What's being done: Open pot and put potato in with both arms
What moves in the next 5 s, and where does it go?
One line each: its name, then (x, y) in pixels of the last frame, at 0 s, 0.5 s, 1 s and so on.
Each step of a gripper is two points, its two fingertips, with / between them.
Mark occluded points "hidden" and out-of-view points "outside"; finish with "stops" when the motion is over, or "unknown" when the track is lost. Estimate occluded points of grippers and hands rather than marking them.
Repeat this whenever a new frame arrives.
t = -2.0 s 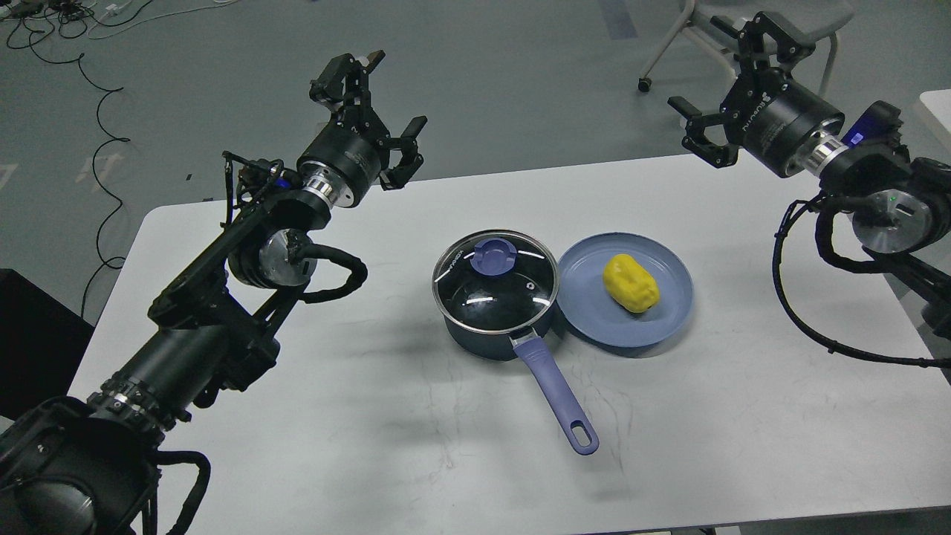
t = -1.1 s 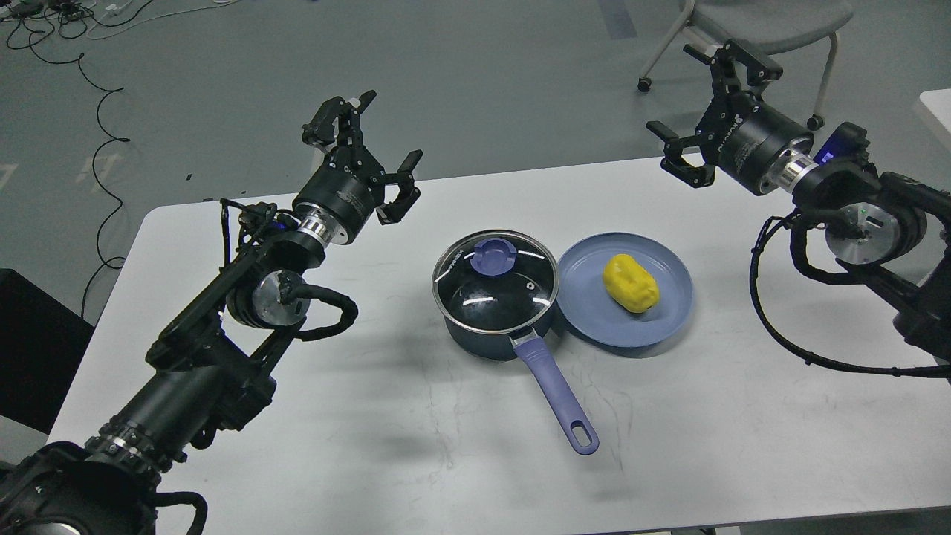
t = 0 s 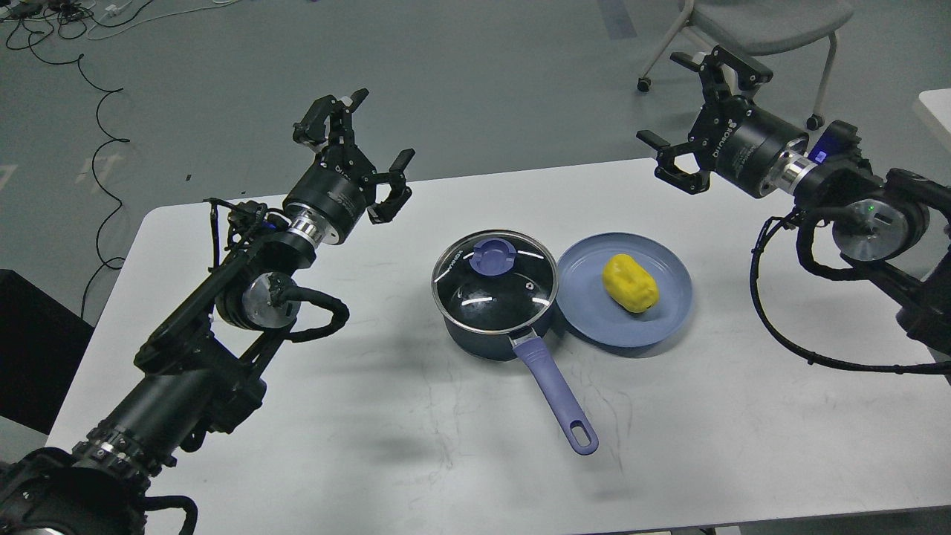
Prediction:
robot's left gripper: (359, 88)/(405, 141) (326, 16)/(336, 75) (506, 169)/(457, 132) (545, 261)/(508, 210) (534, 281)/(499, 232) (526, 287)/(491, 239) (526, 281)/(490, 236) (523, 276)/(486, 238) (520, 276)/(488, 243) (522, 277)/(490, 243) (520, 274)/(496, 248)
robot's right gripper: (669, 57)/(637, 129) (783, 37)/(743, 109) (841, 17)/(793, 91) (855, 37)/(809, 109) (856, 54)/(813, 125) (853, 72)/(812, 140) (853, 90)/(813, 157) (853, 104)/(815, 169) (855, 109)/(816, 173) stops

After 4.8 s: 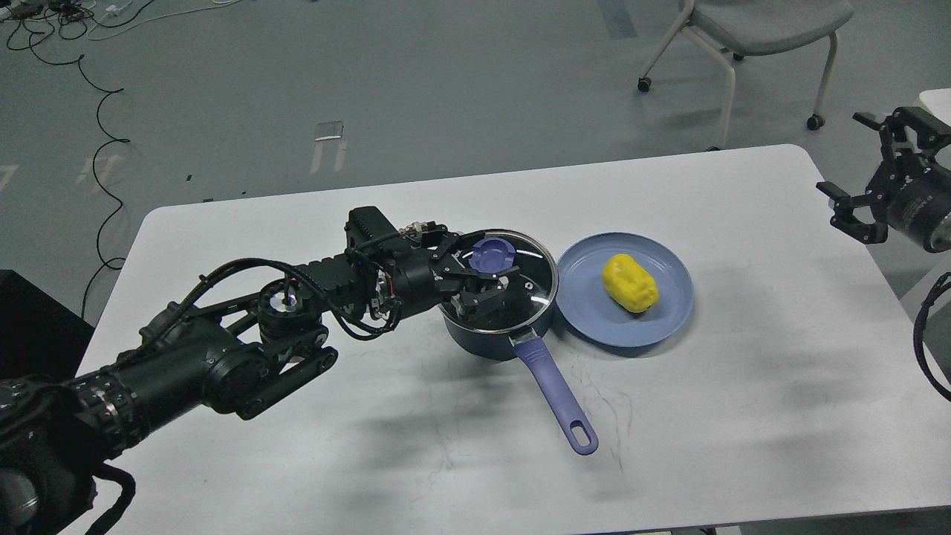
glass lid with blue knob: (495, 281) (495, 279) (483, 260) (403, 249) (347, 290) (329, 319) (325, 324) stops
robot's left gripper: (523, 278)/(494, 247) (518, 271)/(494, 247) (519, 248)/(495, 223) (428, 228)/(402, 206) (353, 282)/(327, 263) (350, 304)/(320, 286) (347, 311)/(316, 294) (345, 323)/(303, 300) (309, 128)/(277, 145) (276, 30)/(297, 97) (261, 53)/(282, 117)
robot's right gripper: (855, 116)/(818, 180) (855, 116)/(817, 180) (855, 116)/(818, 180) (853, 116)/(816, 180) (850, 119)/(813, 182) (839, 128)/(806, 192) (835, 126)/(801, 190) (833, 122)/(799, 186) (735, 128)/(738, 183) (636, 236)/(676, 219) (620, 272)/(654, 257)

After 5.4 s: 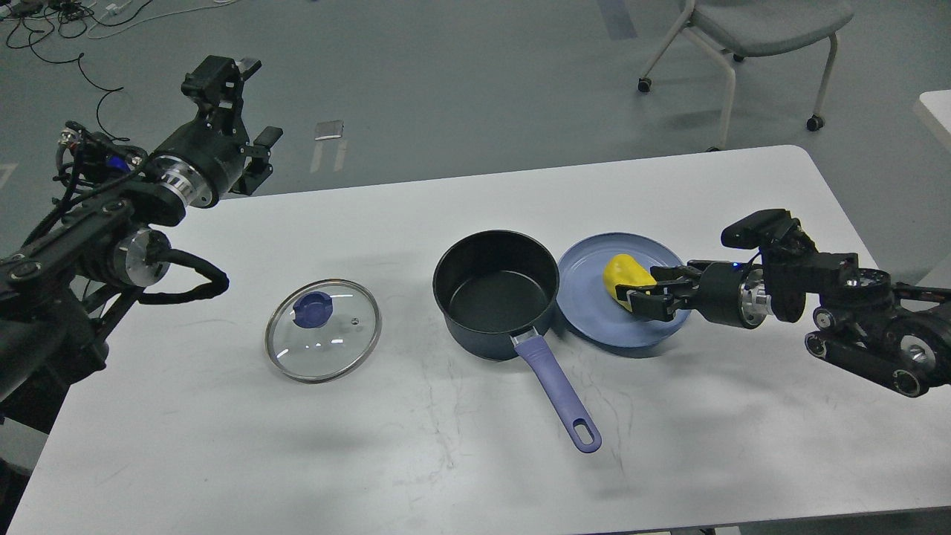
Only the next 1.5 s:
yellow potato: (632, 282) (611, 265) (556, 198) (505, 300)
robot's right gripper: (618, 293)/(643, 281) (611, 298)/(624, 291) (537, 193)/(551, 190) (497, 285)/(535, 274)

